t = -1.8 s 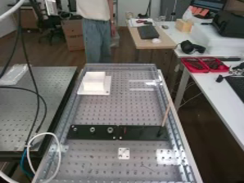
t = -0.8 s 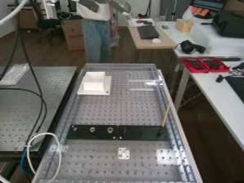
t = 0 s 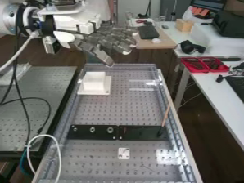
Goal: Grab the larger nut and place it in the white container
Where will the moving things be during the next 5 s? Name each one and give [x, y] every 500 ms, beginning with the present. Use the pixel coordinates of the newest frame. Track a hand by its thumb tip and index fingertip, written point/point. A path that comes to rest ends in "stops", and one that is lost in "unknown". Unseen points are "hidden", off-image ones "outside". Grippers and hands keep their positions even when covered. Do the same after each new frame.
five-fingered robot hand: [109, 33]/[136, 33] [92, 83]/[117, 87] [84, 111]/[97, 115] [86, 120]/[94, 121] [89, 124]/[96, 124] [90, 125]/[97, 125] [90, 126]/[97, 127] [89, 127]/[96, 127] [89, 128]/[95, 128] stops
human hand in black glove on the left: outside [91, 5]/[96, 5] [90, 12]/[95, 13] [91, 16]/[96, 17] [92, 18]/[96, 19] [92, 20]/[96, 21] [92, 21]/[96, 22] [92, 21]/[96, 22] [91, 22]/[95, 23] stops

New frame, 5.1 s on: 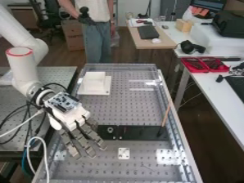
five-fingered robot hand: [89, 129]/[95, 130] [89, 129]/[95, 130] [90, 129]/[96, 129] [90, 128]/[96, 129] [90, 128]/[96, 129] [90, 129]/[96, 129] [90, 129]/[95, 129] [90, 129]/[95, 129] [92, 116]/[98, 116] [98, 93]/[106, 91] [100, 77]/[108, 75]
human hand in black glove on the left: [91, 23]/[95, 24] [91, 23]/[95, 24] [92, 22]/[96, 24] [92, 22]/[96, 24] [92, 23]/[96, 24] [92, 23]/[95, 24] [92, 23]/[96, 25] [92, 23]/[96, 25] [94, 16]/[99, 17] [96, 10]/[101, 9] [93, 9]/[97, 8]
bare human hand on the right: [112, 33]/[113, 37] [112, 33]/[113, 37] [112, 33]/[113, 37] [112, 33]/[113, 37] [112, 33]/[113, 37] [112, 33]/[113, 37] [112, 33]/[113, 37] [111, 33]/[112, 37] [111, 33]/[112, 37] [114, 34]/[115, 38] [100, 32]/[102, 35]

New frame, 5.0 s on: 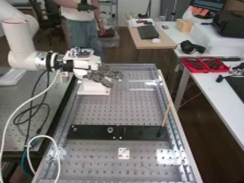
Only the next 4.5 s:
five-fingered robot hand: [100, 77]/[108, 75] [95, 75]/[102, 73] [93, 74]/[100, 72] [94, 74]/[101, 73] [94, 75]/[106, 71] [93, 71]/[108, 65] [90, 53]/[108, 48] [91, 41]/[111, 37] [95, 37]/[119, 35] [100, 32]/[128, 33]
bare human hand on the right: [100, 32]/[102, 35] [95, 32]/[97, 35] [93, 32]/[95, 35] [93, 31]/[95, 35] [93, 32]/[95, 35] [97, 32]/[99, 35] [115, 29]/[119, 31] [128, 29]/[133, 30] [133, 30]/[140, 31] [139, 32]/[146, 33]

